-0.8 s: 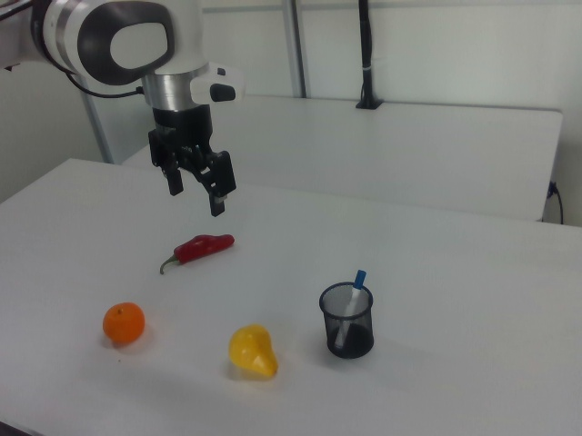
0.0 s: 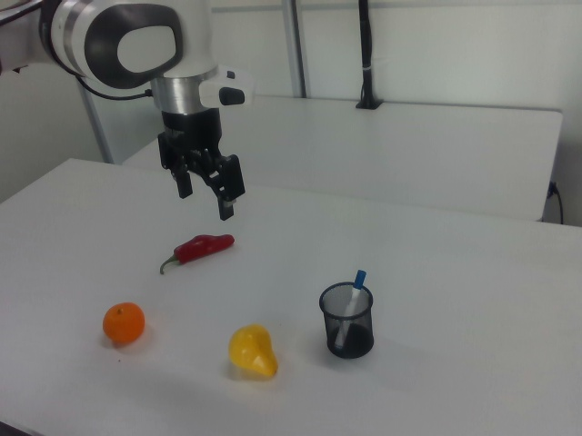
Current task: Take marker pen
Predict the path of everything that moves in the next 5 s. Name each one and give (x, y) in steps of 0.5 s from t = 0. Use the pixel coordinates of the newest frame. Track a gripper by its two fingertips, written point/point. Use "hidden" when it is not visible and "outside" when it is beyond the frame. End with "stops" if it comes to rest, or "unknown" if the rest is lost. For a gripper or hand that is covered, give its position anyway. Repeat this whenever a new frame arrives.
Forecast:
white marker with blue cap: (350, 309) (350, 309) (350, 309) (351, 310) (351, 310) (353, 312) (354, 310) (333, 272) (312, 234) (279, 228) (230, 268)
gripper: (230, 220)/(192, 201) (296, 234)/(259, 215) (339, 250)/(301, 230) (374, 269)/(337, 249) (377, 289)/(349, 274) (379, 287)/(367, 280) (378, 280)/(371, 277) (386, 219)/(379, 216) (356, 185)/(349, 182) (294, 191)/(287, 187) (237, 227)/(230, 224)

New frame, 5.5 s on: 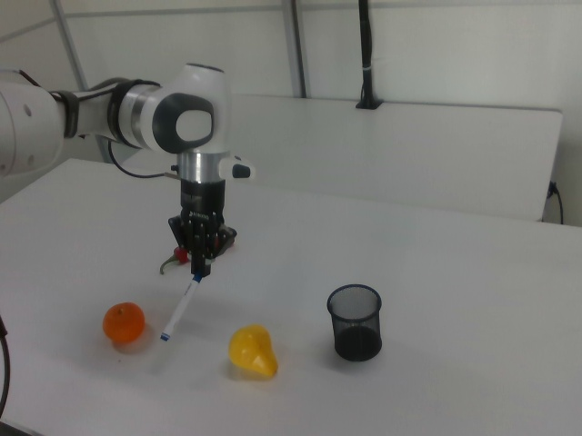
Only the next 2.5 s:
white marker with blue cap: (184, 304) (180, 331) (185, 339) (189, 345) stops
gripper: (209, 280)/(202, 278) (205, 309)/(198, 307) (218, 312)/(192, 307) (245, 271)/(208, 264) (257, 235)/(220, 225) (239, 235)/(200, 224)

